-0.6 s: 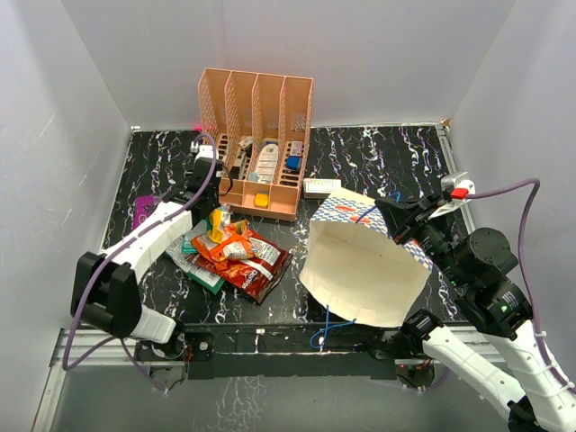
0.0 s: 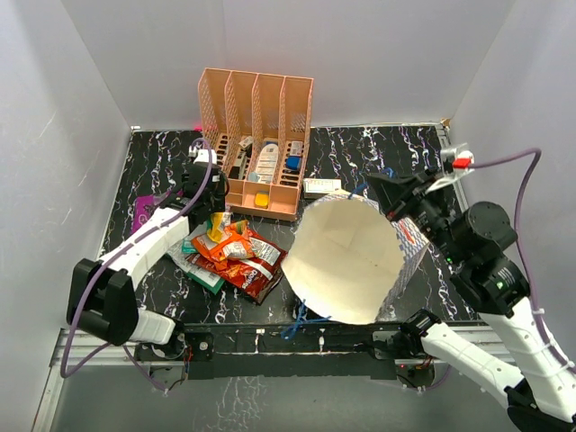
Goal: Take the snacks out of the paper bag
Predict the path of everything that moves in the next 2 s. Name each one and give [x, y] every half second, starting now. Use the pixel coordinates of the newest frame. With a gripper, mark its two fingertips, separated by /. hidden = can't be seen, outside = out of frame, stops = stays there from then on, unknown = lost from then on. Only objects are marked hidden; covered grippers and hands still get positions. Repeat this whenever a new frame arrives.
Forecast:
blue checkered paper bag: [355, 257] [339, 243] [355, 242] stops
robot's left gripper: [197, 200]/[213, 200] [190, 194]/[216, 194] [187, 189]/[219, 189] [177, 135]/[210, 136] [157, 136]/[189, 142]
robot's right gripper: [368, 173]/[368, 173] [394, 160]/[395, 160] [415, 187]/[430, 190] [455, 155]/[497, 159] [491, 149]/[533, 151]

